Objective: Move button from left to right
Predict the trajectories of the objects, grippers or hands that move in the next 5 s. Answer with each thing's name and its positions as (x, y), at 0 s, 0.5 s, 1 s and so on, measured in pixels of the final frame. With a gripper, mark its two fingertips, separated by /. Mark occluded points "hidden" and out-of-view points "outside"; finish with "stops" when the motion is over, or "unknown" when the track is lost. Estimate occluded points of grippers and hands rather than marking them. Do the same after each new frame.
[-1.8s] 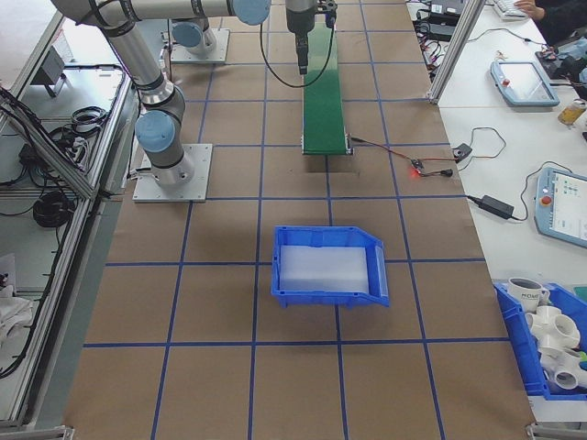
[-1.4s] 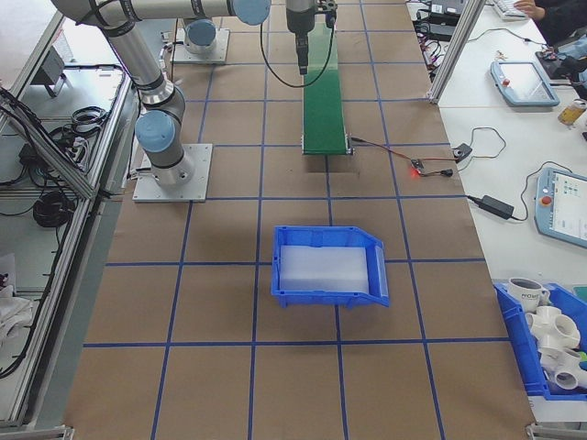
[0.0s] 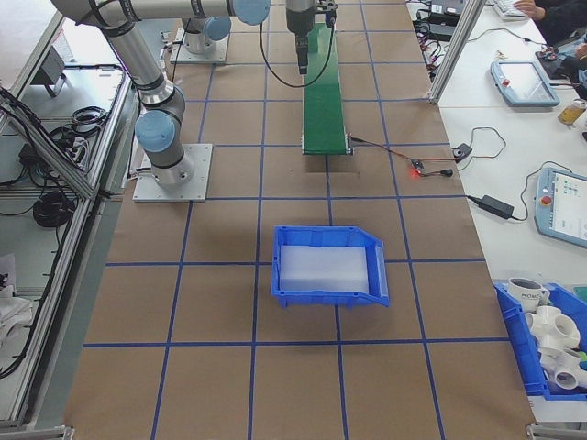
robot's left gripper: outside outside (308, 1)/(307, 1) (307, 1)/(307, 1) outside outside (321, 10)/(321, 10) (323, 20)/(323, 20) (326, 17)/(323, 27) (319, 11)/(316, 22) outside/(304, 2)

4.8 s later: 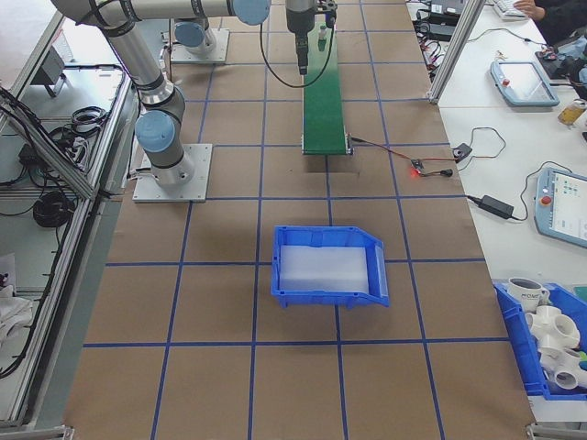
green-capped push button: (322, 35) (322, 42) (323, 49) (323, 57) (323, 66) (324, 75) (324, 85) (324, 95) (325, 105) (325, 114) (326, 123)
robot's left gripper: outside/(307, 9) outside outside outside outside outside stops
robot's right gripper: (304, 57)/(305, 75) (304, 57)/(305, 75) (304, 57)/(305, 75) (304, 57)/(305, 75) (308, 60)/(309, 79) (325, 76)/(326, 94) (330, 99)/(329, 117) (329, 101)/(325, 120) (330, 99)/(325, 118) (337, 96)/(330, 115) (335, 116)/(333, 122)

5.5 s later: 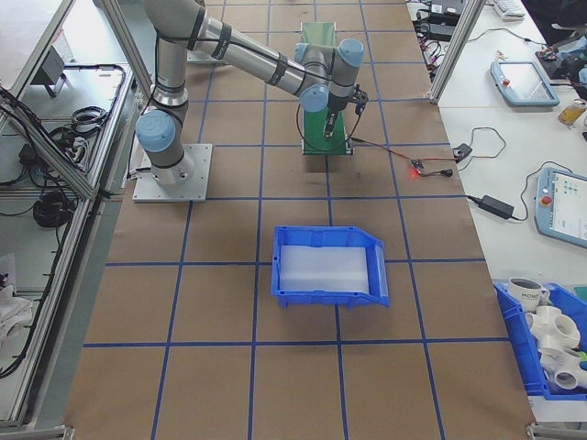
green-capped push button: (327, 133) (342, 142) (346, 164) (338, 200) (331, 241) (329, 255) (328, 263) (327, 269) stops
robot's right gripper: (329, 131)/(329, 131) (343, 135)/(343, 135) (349, 161)/(349, 161) (337, 202)/(337, 202) (333, 247)/(333, 247) (326, 263)/(332, 271) (318, 260)/(338, 280) (312, 252)/(333, 273) (301, 214)/(322, 236) (306, 151)/(321, 174) (309, 93)/(315, 114)

